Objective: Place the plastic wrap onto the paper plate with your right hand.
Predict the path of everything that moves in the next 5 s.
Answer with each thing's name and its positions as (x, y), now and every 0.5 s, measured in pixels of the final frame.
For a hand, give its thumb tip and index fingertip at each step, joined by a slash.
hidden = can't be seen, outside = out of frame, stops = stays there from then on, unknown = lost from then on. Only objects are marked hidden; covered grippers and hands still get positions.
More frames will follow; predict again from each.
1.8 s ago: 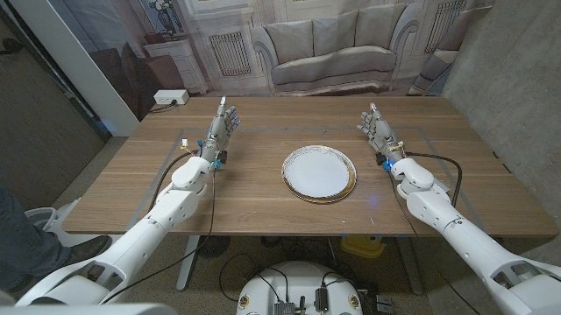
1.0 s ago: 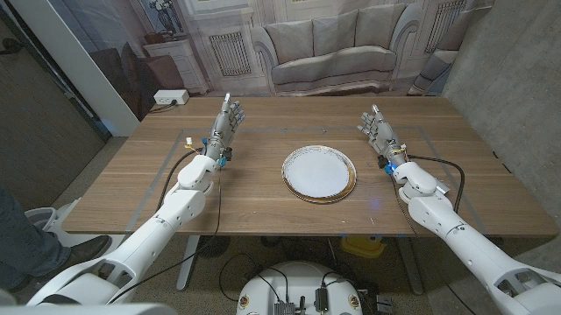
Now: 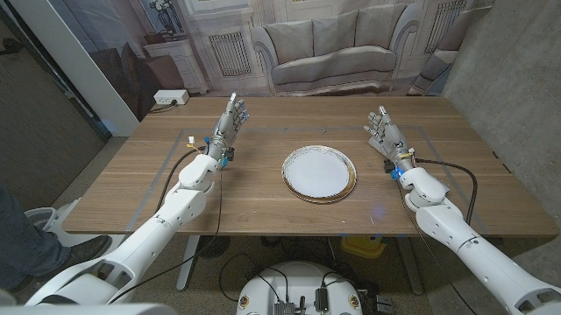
right hand: (381, 107)/(370, 113) (385, 108)/(374, 114) (387, 109)/(378, 116) (390, 110)/(380, 116) (395, 109)/(385, 115) (400, 108)/(391, 114) (406, 108)/(397, 114) (410, 109)/(402, 115) (411, 109)/(405, 115) (410, 110)/(407, 117) (406, 111)/(408, 116)

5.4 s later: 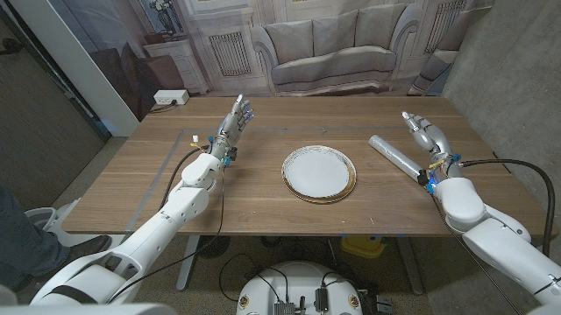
right hand: (403, 112)/(408, 116) (400, 113)/(409, 115) (398, 114)/(412, 115) (396, 117)/(413, 115) (394, 118)/(414, 115) (394, 119)/(416, 115) (393, 121)/(416, 117) (392, 123)/(415, 119) (391, 127)/(414, 123) (391, 131)/(414, 126) (390, 135)/(414, 129)

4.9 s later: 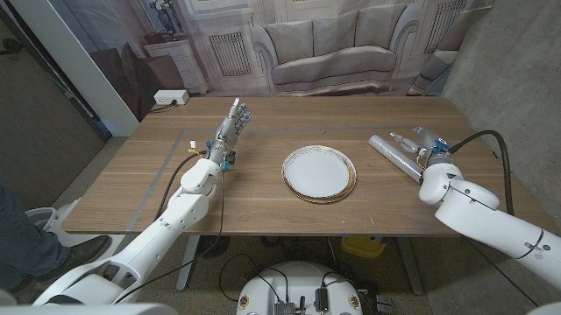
right hand: (390, 134)/(414, 129) (389, 138)/(414, 131) (387, 142)/(413, 133) (385, 145)/(412, 135) (383, 148)/(409, 137) (383, 150)/(409, 140) (384, 153)/(410, 142) (384, 155)/(409, 145) (384, 158)/(409, 147) stops

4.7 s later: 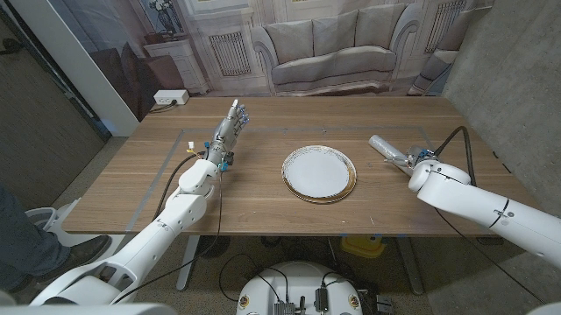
right hand: (384, 161)/(408, 150) (385, 162)/(409, 151) (387, 163)/(410, 152) (390, 164)/(411, 152) (393, 164)/(411, 153) (397, 164)/(412, 153) (397, 165)/(412, 153) (398, 167)/(412, 154) (396, 168)/(411, 154) (394, 165)/(410, 151) (395, 162)/(409, 146)

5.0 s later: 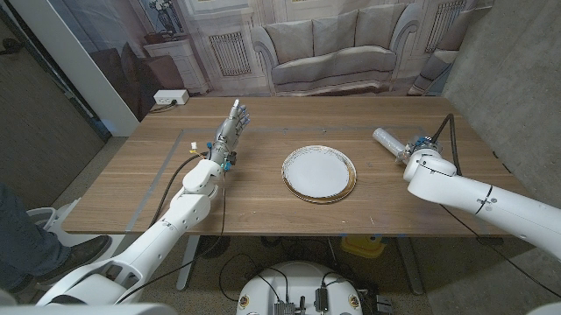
plastic wrap roll: (410, 158) (406, 154) (402, 149) (398, 144) (391, 141) (384, 137) (378, 135) (372, 134) (364, 134) (356, 134) (348, 135)
left hand: (237, 100)/(245, 106) (235, 99)/(243, 105) (233, 99)/(241, 105) (231, 98)/(239, 104) (229, 98)/(237, 104) (227, 97)/(235, 103) (227, 97)/(234, 102) (226, 97)/(234, 103) (223, 98)/(231, 104) (221, 99)/(229, 104) (218, 99)/(227, 105)
right hand: (395, 162)/(409, 146) (391, 157)/(404, 141) (387, 152)/(399, 135) (382, 148)/(393, 129) (375, 145)/(386, 126) (368, 143)/(378, 123) (362, 142)/(370, 122) (356, 141)/(363, 121) (349, 141)/(354, 120) (342, 141)/(346, 120) (334, 142)/(336, 121)

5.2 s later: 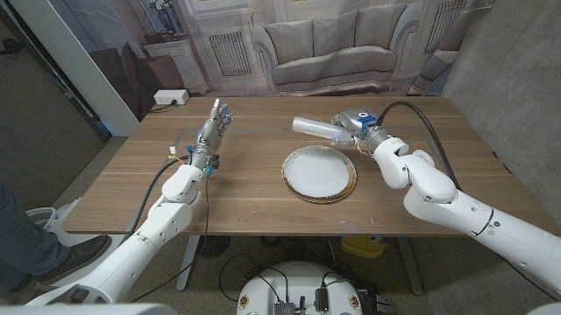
plastic wrap roll: (345, 136) (337, 137) (330, 139) (323, 142) (316, 144) (313, 149) (311, 153) (310, 157) (311, 160) stops
right hand: (331, 143)/(332, 122) (324, 145)/(324, 124) (317, 148)/(316, 127) (311, 151)/(309, 129) (306, 155)/(302, 133) (303, 158)/(299, 137) (302, 164)/(297, 143) (302, 168)/(296, 147) (302, 170)/(297, 149) stops

